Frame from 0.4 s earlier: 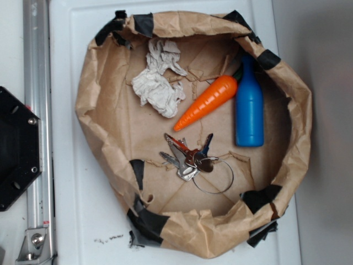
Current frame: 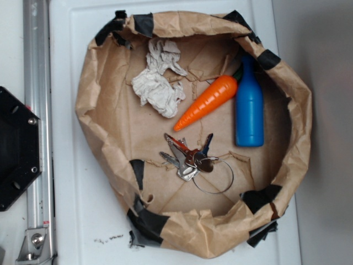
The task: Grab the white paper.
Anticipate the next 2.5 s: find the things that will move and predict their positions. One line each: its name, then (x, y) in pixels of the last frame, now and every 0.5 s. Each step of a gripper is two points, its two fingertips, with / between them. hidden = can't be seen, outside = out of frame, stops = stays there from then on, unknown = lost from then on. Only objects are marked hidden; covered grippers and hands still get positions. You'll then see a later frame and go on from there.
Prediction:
robot's right gripper: outside (135, 77)/(118, 154) (182, 71)/(165, 125) (164, 64)/(143, 105) (161, 61)/(151, 85) (182, 84)/(175, 102)

